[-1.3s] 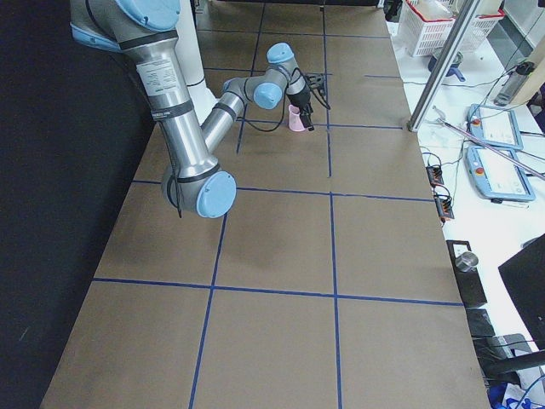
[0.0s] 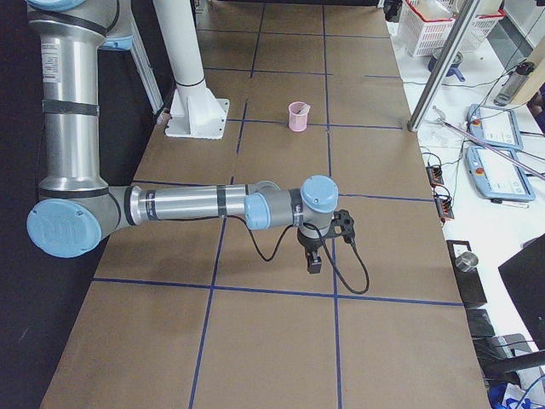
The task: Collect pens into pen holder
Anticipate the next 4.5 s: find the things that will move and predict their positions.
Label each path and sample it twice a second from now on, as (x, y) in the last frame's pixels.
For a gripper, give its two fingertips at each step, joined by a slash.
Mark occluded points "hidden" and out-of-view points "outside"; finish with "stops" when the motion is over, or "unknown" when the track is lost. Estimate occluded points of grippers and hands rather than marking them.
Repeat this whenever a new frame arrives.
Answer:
robot's right gripper: (305, 242)/(311, 269) (299, 279)/(306, 310) (299, 286)/(306, 318) (299, 280)/(306, 311) (298, 267)/(303, 298) stops

